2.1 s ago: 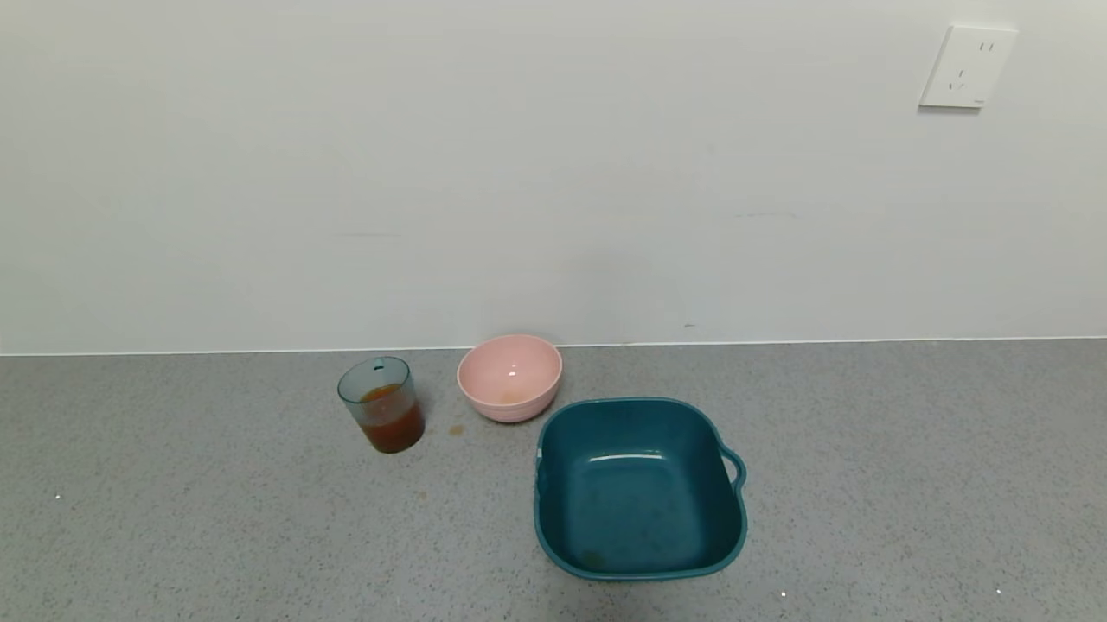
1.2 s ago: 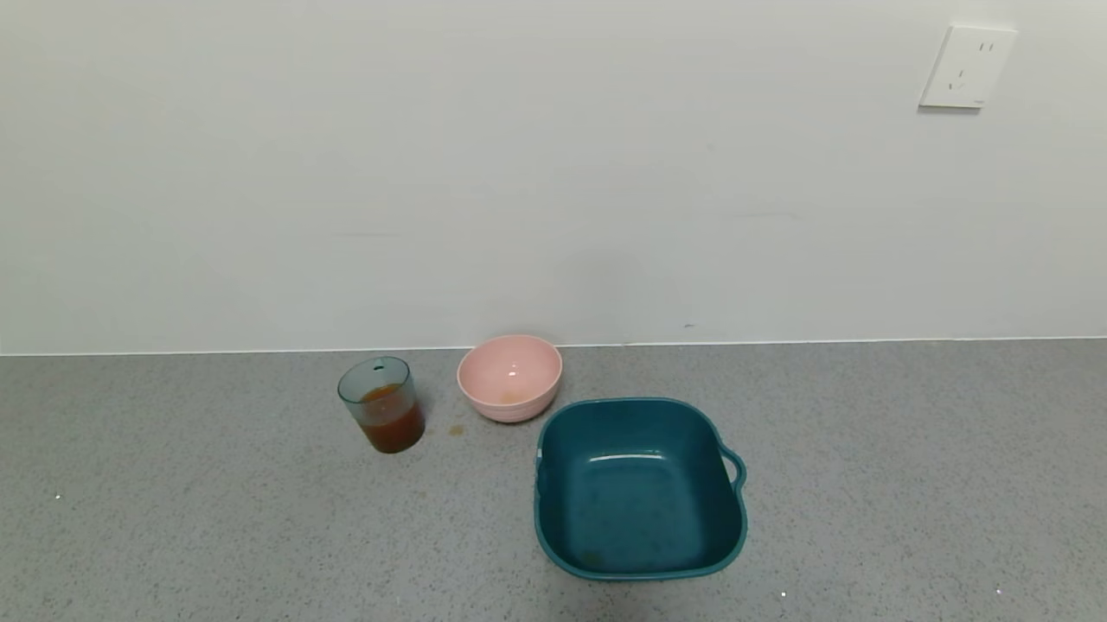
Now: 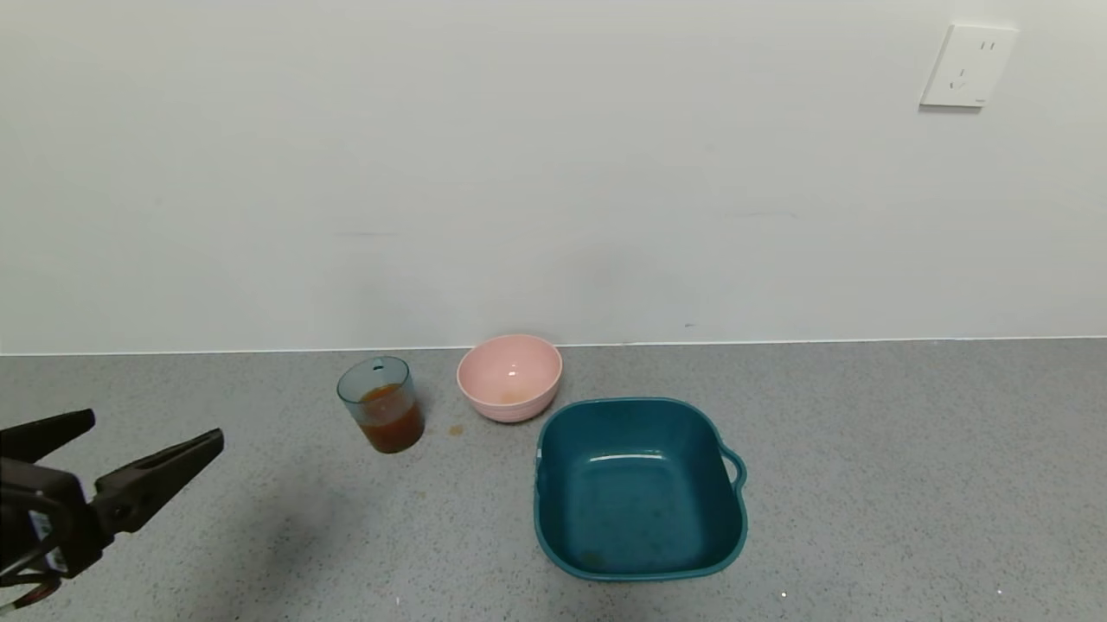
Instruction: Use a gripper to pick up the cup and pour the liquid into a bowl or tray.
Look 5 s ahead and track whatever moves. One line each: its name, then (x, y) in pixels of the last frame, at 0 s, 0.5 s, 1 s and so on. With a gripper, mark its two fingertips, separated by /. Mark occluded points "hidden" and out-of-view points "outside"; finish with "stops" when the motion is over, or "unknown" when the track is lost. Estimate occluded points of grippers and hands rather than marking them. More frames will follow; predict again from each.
robot's left gripper: (86, 416)/(214, 430) (195, 461)/(298, 473) (246, 462)/(337, 474) (282, 452)/(364, 462) (312, 438)/(387, 446) (333, 446)/(403, 454) (342, 429)/(410, 436) (352, 413)/(419, 419) (357, 410)/(422, 416) stops

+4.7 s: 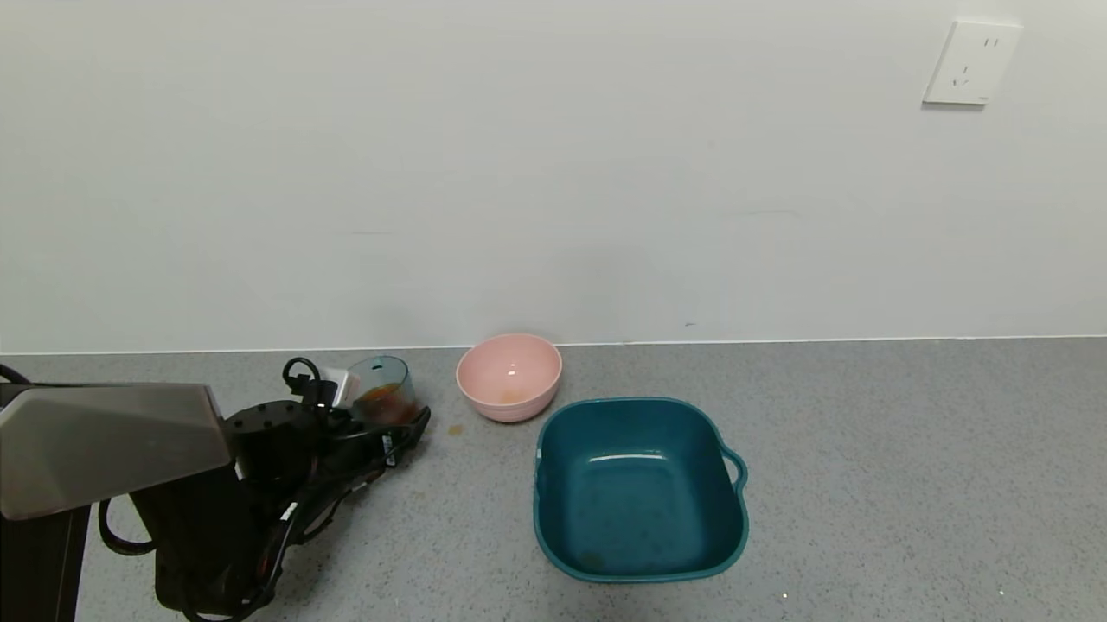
translucent blue cup: (382, 404) (382, 403) (382, 401) (380, 395) (377, 374) (383, 346) (414, 336) (446, 341) (477, 350) (506, 358) (526, 363)
robot's left gripper: (357, 405)/(423, 410) (366, 405)/(416, 409) (366, 404)/(414, 408) (361, 396)/(410, 400) (356, 379)/(407, 384) (362, 345)/(417, 352) (387, 331)/(444, 345) (429, 344)/(484, 370) (455, 352)/(508, 385) (469, 354)/(520, 392) (487, 354)/(536, 396)

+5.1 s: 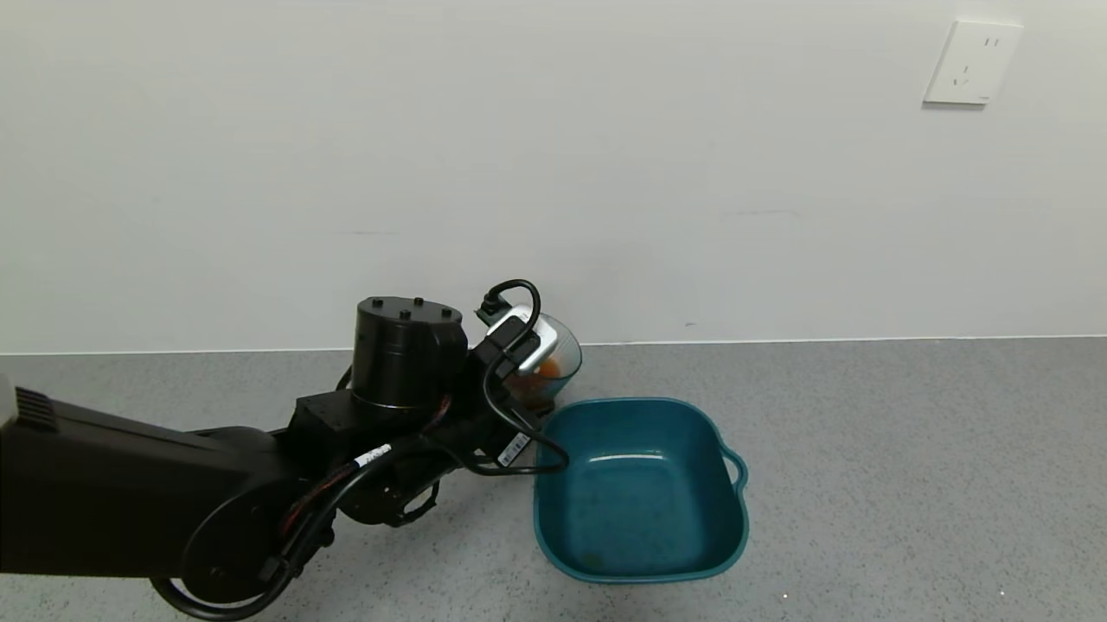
translucent blue cup: (531, 365) (544, 374) (551, 381) (564, 385) (578, 389) (593, 395) (601, 399) stops
robot's left gripper: (491, 354)/(540, 397) (505, 361)/(550, 407) (511, 373)/(552, 422) (516, 381)/(552, 435) (530, 378)/(560, 436) (539, 379)/(564, 439) (544, 378)/(565, 438) (540, 378)/(556, 440) (539, 373)/(550, 437) (533, 366)/(540, 430) (526, 365)/(529, 429)

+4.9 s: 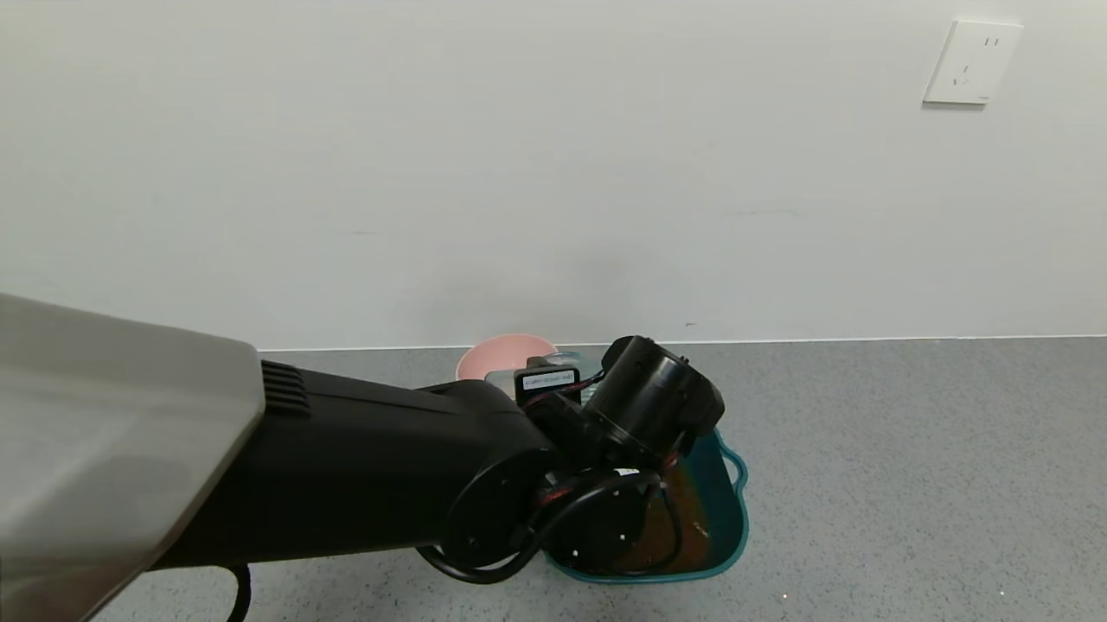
translucent blue cup: (604, 396) (609, 399) (610, 403) (612, 404) (611, 403) (615, 400) (588, 375) (524, 373) (459, 363) (397, 343) (348, 347)
robot's left gripper: (529, 363)/(534, 427) (532, 364)/(533, 429) (533, 368)/(529, 434) (536, 369)/(531, 435) (534, 369)/(530, 435) (539, 368)/(542, 434) (517, 349)/(539, 415) (465, 356)/(503, 419) (417, 354)/(469, 404) (360, 341)/(419, 371) (327, 344)/(384, 365)

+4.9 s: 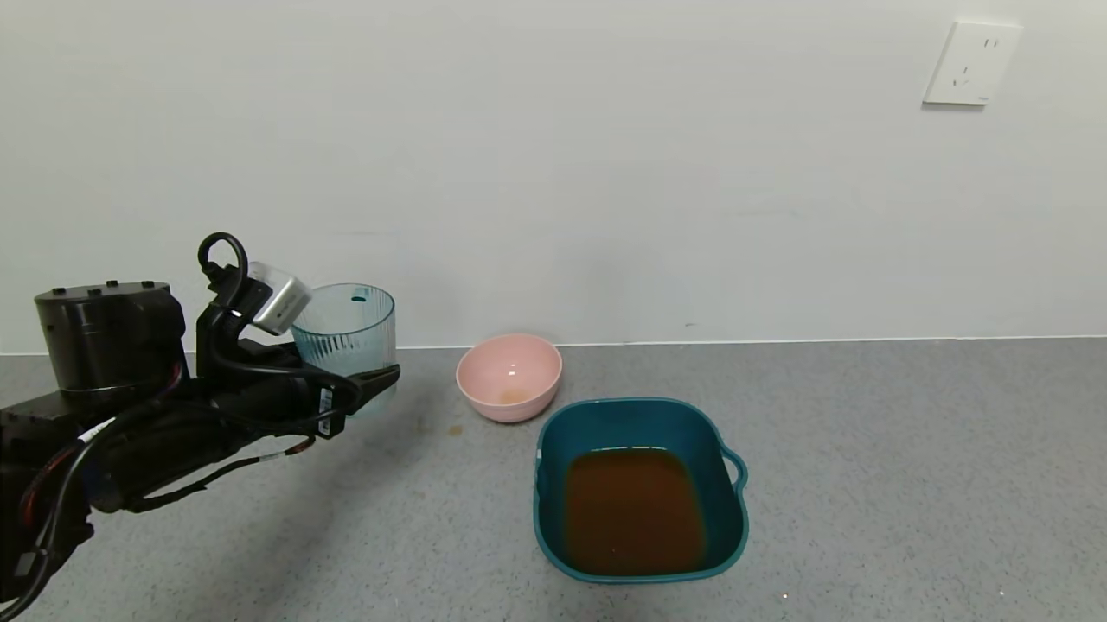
translucent blue cup: (348, 347) (351, 349) (354, 351) (361, 369) (368, 384) (371, 393) (373, 400) stops
robot's left gripper: (328, 346)/(386, 367) (323, 328)/(377, 344) (337, 349)/(386, 360) (345, 369)/(392, 378) (352, 386)/(397, 394) (357, 394)/(401, 402) (358, 398)/(408, 408) (353, 395)/(410, 405) (318, 366)/(384, 377) (237, 314)/(322, 326) (86, 300)/(203, 318)

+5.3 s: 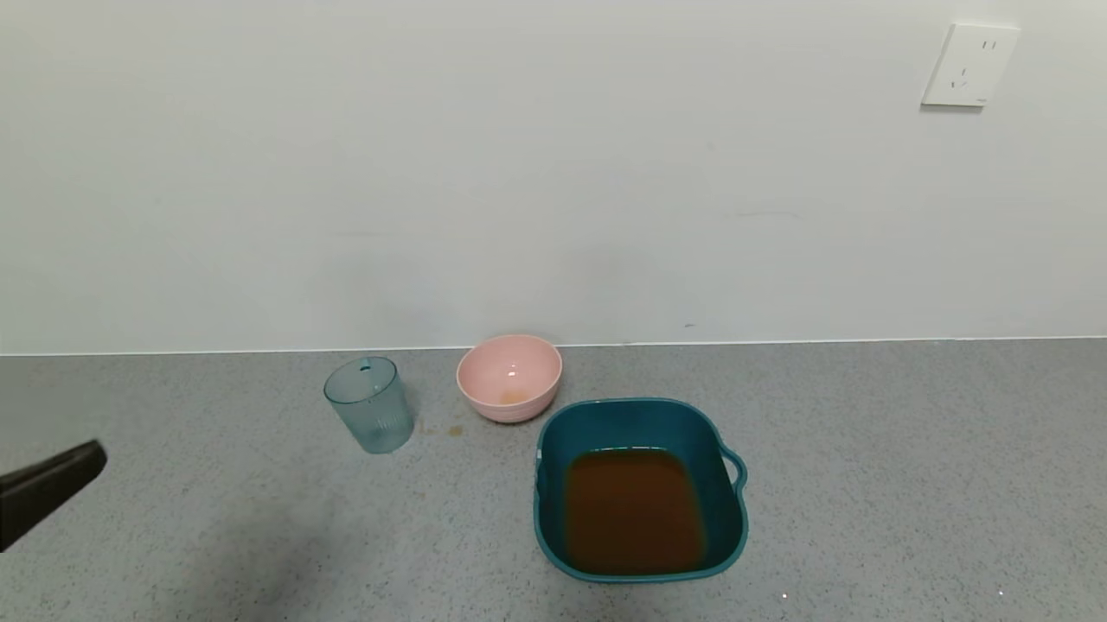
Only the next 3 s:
robot's left gripper: outside/(94, 437) outside outside outside outside outside outside

